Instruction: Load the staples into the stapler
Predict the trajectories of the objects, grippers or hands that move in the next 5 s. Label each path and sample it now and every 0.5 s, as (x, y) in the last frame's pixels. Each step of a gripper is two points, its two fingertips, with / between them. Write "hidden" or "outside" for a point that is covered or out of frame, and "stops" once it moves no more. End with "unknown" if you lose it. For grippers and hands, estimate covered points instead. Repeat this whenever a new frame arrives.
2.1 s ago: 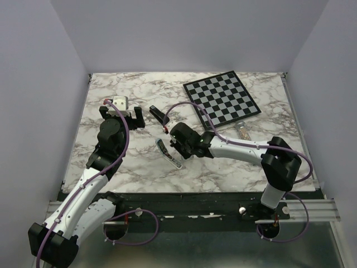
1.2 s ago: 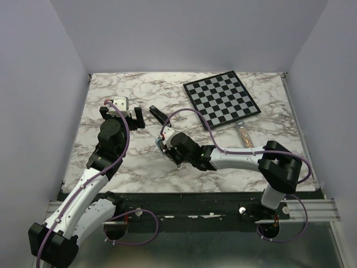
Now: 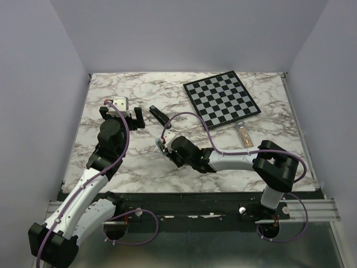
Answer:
robot's left gripper: (118, 108)/(140, 108) (118, 108)/(139, 108) (118, 108)/(139, 108) (118, 108)/(140, 108) (118, 108)/(140, 108) (118, 108)/(139, 108) (118, 108)/(139, 108) (118, 108)/(140, 108) (124, 110)/(145, 111) (132, 122)/(151, 122) (140, 133)/(157, 134)
robot's right gripper: (171, 158)/(172, 156) (172, 157)/(172, 156) (172, 158)/(173, 156) (172, 158)/(177, 153) (170, 157)/(175, 152) (172, 157)/(176, 153) (174, 157)/(179, 152) (173, 154)/(178, 150) (180, 162)/(185, 156) (182, 163)/(186, 158) (181, 165)/(184, 160)

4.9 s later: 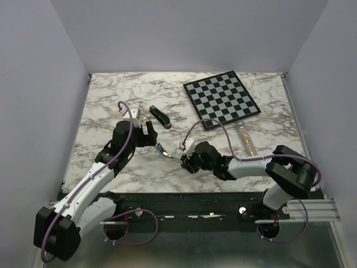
light blue stapler: (170, 156) (170, 156) (171, 156) (171, 156) (177, 159) (175, 160) (173, 160) (173, 160) (173, 160) (172, 157) (172, 146)
robot's left gripper: (139, 132)/(156, 133) (144, 139)/(160, 139) (150, 141)/(160, 141) (159, 140)/(162, 140) (174, 151)/(176, 152) (174, 159)/(176, 159) (140, 132)/(154, 132) (124, 121)/(145, 122) (118, 121)/(139, 122) stops
robot's right gripper: (181, 165)/(185, 160) (180, 164)/(182, 161) (180, 164)/(181, 162) (180, 164)/(181, 162) (179, 164)/(181, 162) (179, 165)/(180, 162) (178, 164)/(185, 154) (177, 162)/(184, 153) (178, 166)/(181, 160) (180, 165)/(182, 162) (176, 146)/(179, 143)

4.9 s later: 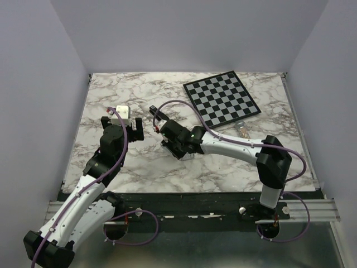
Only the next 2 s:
light blue stapler: (170, 150) (181, 129) (187, 117) stops
robot's left gripper: (118, 121)/(139, 122) (117, 122)/(138, 122) (111, 121)/(132, 120) (102, 121)/(123, 117) (89, 126)/(110, 119)
robot's right gripper: (176, 153)/(179, 150) (189, 122)/(193, 121) (186, 122)/(195, 118) (220, 108)/(240, 108) (267, 126)/(289, 131)

